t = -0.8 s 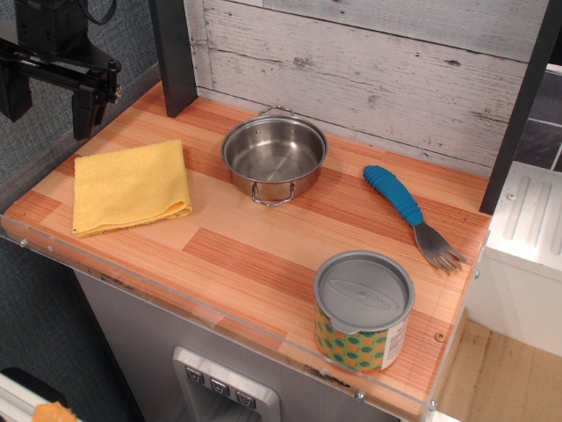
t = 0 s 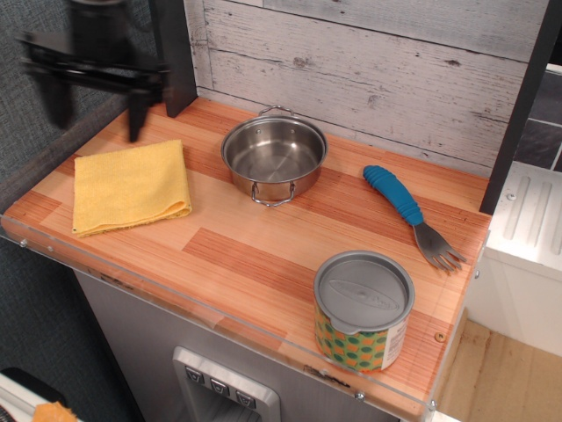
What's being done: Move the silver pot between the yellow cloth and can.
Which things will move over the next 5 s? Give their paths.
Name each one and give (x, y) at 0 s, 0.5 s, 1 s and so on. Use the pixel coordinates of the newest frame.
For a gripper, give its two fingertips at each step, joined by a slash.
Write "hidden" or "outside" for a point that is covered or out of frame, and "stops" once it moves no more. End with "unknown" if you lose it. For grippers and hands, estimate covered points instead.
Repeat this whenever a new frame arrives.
silver pot: (275, 158) (275, 158) (275, 158) (275, 158) (281, 155) (288, 171) (284, 203) (262, 235) (246, 250) (237, 256) (233, 258)
black robot gripper: (62, 127)/(133, 142) (137, 149)/(203, 150) (177, 161)/(227, 159) (207, 170)/(240, 169) (225, 173)/(244, 169) (231, 188)/(246, 183) (225, 217)/(241, 213) (196, 254)/(213, 250) (178, 272)/(197, 270) (160, 266)/(196, 266) (140, 245)/(204, 249)

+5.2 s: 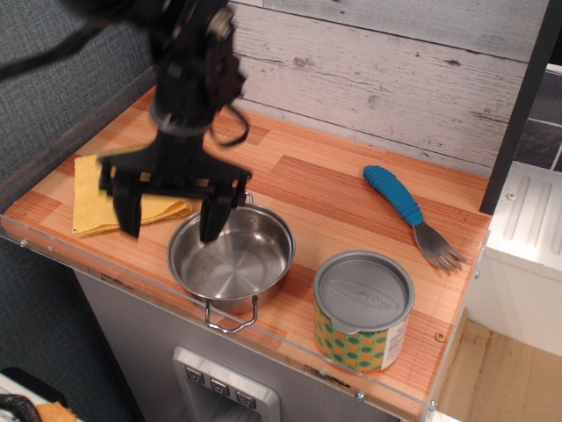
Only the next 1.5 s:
black robot gripper: (132, 237)/(207, 242) (172, 188)/(248, 199) (211, 139)/(289, 157) (243, 99)/(322, 123)

